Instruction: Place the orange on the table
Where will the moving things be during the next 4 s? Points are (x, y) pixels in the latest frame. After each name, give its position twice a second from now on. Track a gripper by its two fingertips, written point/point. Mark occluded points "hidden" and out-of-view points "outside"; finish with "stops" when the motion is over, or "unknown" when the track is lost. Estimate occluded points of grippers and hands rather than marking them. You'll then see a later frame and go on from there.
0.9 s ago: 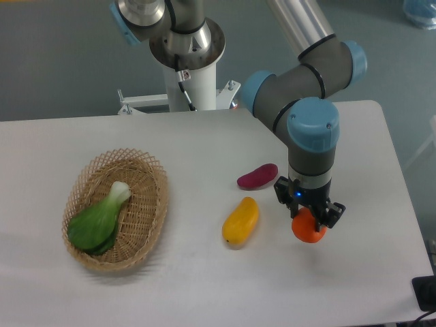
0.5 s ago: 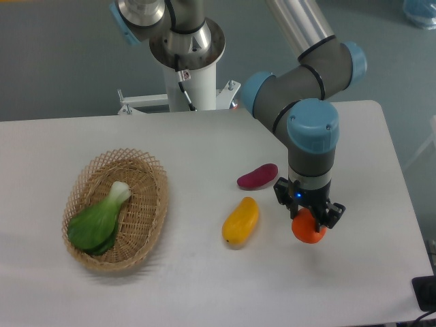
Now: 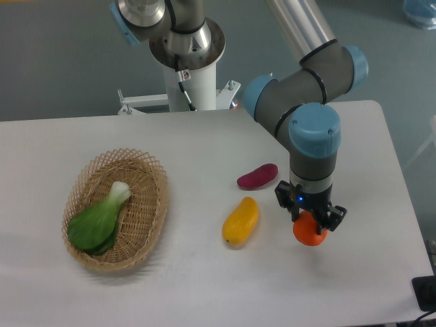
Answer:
orange: (310, 229) (302, 235) (279, 245) (248, 258) (233, 266) (230, 269) stops
gripper: (317, 230)/(298, 221) (312, 233)/(294, 224) (289, 246)/(271, 237) (254, 256)/(236, 248) (234, 267)/(213, 256) (237, 266)/(205, 249) (258, 255)/(223, 240) (307, 246)/(267, 233) (348, 228)/(308, 211)

